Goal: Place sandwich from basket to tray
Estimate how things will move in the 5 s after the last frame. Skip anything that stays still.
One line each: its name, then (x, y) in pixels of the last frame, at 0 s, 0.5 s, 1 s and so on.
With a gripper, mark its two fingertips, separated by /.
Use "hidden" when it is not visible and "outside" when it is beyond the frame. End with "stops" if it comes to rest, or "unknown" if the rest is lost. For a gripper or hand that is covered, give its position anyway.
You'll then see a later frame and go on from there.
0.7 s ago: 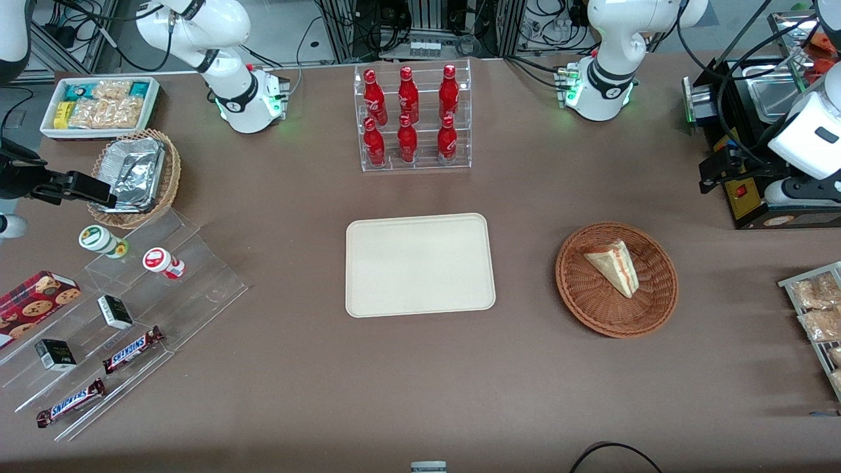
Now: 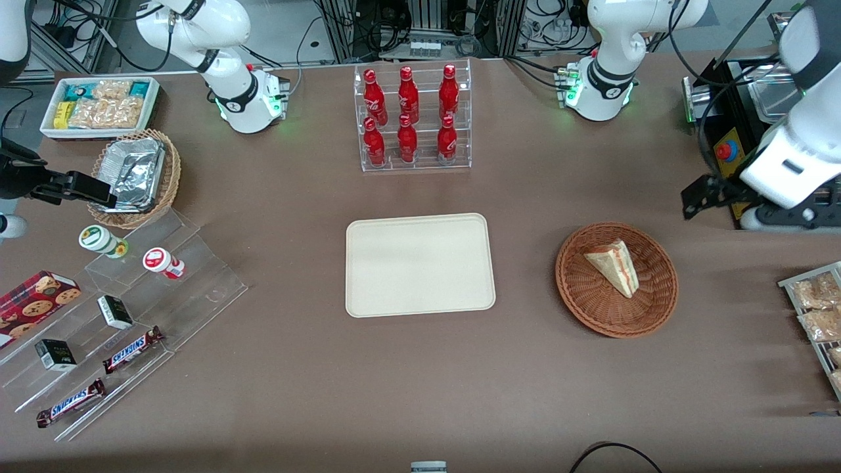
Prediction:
triangular sandwich: (614, 267) (614, 267) (614, 267) (614, 267) (614, 267) (611, 268) (606, 270) (588, 275) (507, 270) (448, 265) (425, 261)
gripper: (687, 215)/(741, 216) (648, 254)/(689, 244) (620, 260)/(652, 242) (608, 259)/(639, 242) (603, 259)/(633, 242) (605, 266)/(628, 250) (604, 265)/(613, 259) (585, 263)/(592, 260) (496, 254)/(504, 253) (435, 253)/(443, 252) (421, 250)/(428, 250)

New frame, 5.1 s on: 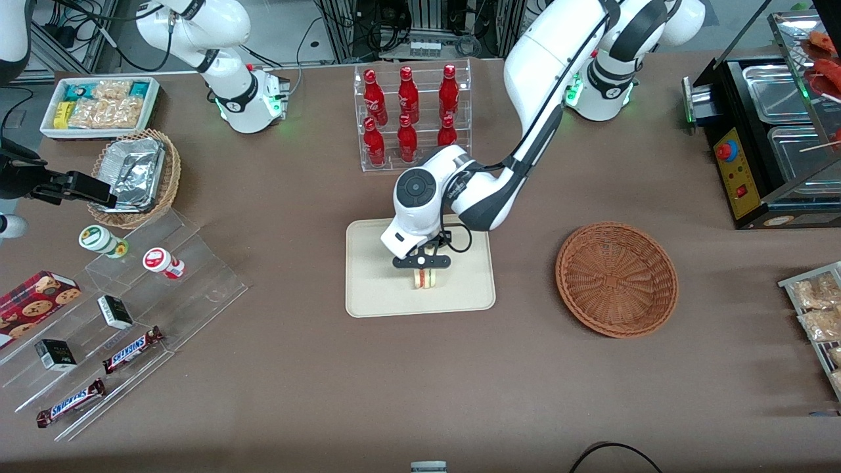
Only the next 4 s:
gripper: (420, 249)/(427, 249) (418, 248)/(429, 248) (407, 254)/(442, 253) (462, 252)/(506, 242) (570, 243)/(618, 228) (663, 231)/(715, 220) (709, 195)/(763, 189) (711, 190)/(766, 186) (713, 192)/(771, 192)

